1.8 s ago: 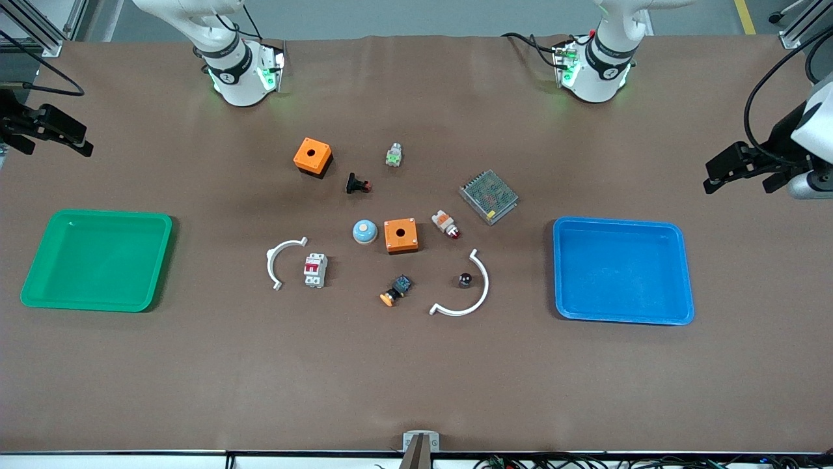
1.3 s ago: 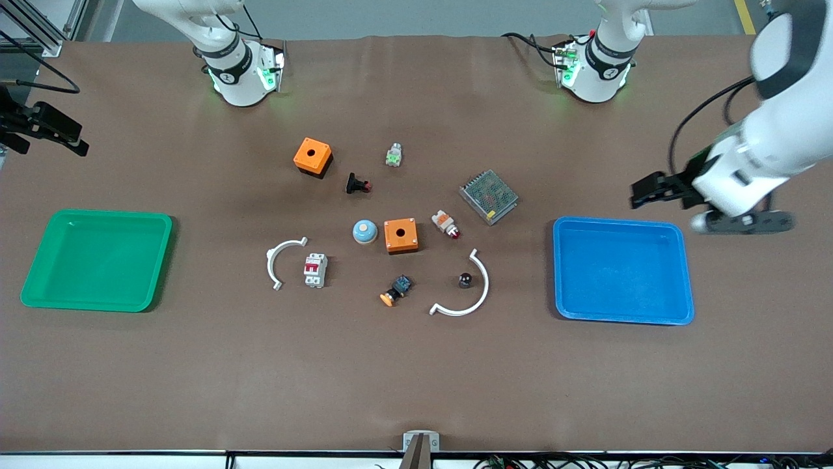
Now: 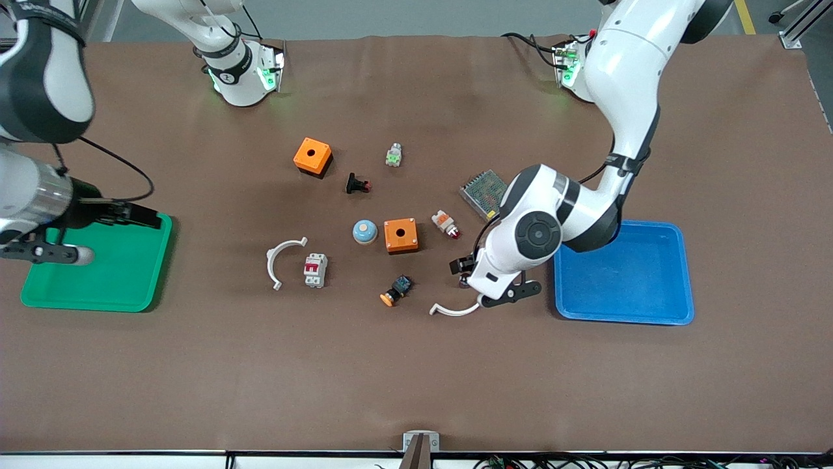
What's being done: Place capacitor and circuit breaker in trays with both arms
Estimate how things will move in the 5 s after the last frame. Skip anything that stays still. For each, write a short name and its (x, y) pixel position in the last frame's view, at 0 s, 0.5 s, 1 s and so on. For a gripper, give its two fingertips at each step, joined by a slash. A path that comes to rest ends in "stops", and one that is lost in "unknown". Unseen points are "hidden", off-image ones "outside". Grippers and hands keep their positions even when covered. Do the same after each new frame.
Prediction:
small black cylindrical capacitor: (465, 280) hidden hidden hidden hidden hidden hidden (520, 270) (571, 263) (613, 261) (621, 264)
robot's left gripper: (460, 268)/(496, 259) (455, 281)/(490, 272) (449, 282)/(483, 275) (450, 280)/(481, 274) (459, 280)/(472, 278) (459, 283)/(471, 281) (464, 280)/(477, 276) (525, 275)/(540, 271) (574, 265)/(589, 262) (618, 261)/(632, 260) (620, 268)/(634, 266)
robot's right gripper: (113, 220)/(157, 223) (192, 235)/(233, 242) (240, 258)/(278, 267) (267, 261)/(303, 270) (277, 260)/(312, 269) (290, 266)/(324, 274) (294, 269)/(327, 276) (293, 267)/(326, 274) (297, 265)/(329, 270) (300, 264)/(329, 270) (306, 267)/(320, 270)

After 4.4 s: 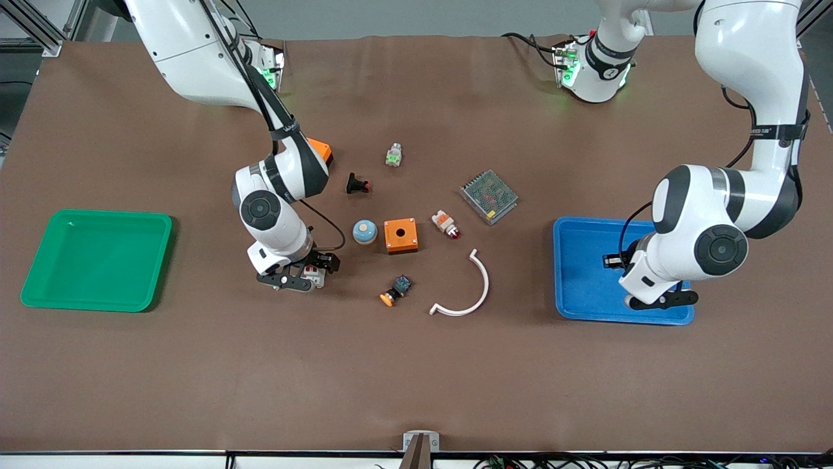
white circuit breaker with red switches: (314, 271) (311, 272) (259, 276) (158, 269) (111, 256) (99, 253) stops
robot's left gripper: (613, 261)/(627, 260) (621, 267)/(635, 265) (618, 266)/(631, 265) (621, 265)/(633, 263) (620, 264)/(633, 262) (624, 264)/(656, 264) (666, 229)/(709, 226) (696, 184)/(745, 181) (723, 173)/(777, 170) stops
robot's right gripper: (299, 264)/(330, 270) (308, 267)/(322, 269) (254, 268)/(269, 272) (143, 265)/(159, 267) (105, 252)/(120, 253) (89, 248)/(104, 249) (91, 249)/(106, 250) (94, 249)/(109, 250) (94, 248)/(110, 249) (60, 251)/(97, 251) (42, 248)/(83, 247)

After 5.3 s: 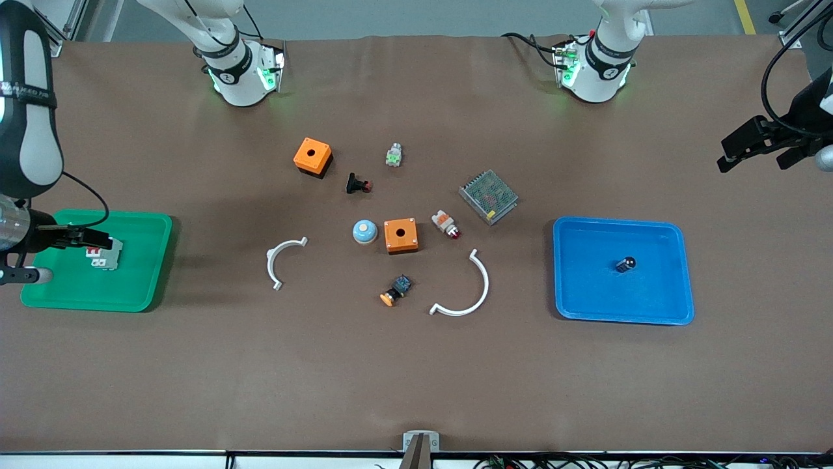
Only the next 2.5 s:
robot's right gripper: (66, 244)/(108, 245) (57, 220)/(102, 220) (72, 217)/(118, 219) (60, 217)/(108, 219) (27, 193)/(84, 195) (35, 171)/(89, 173)

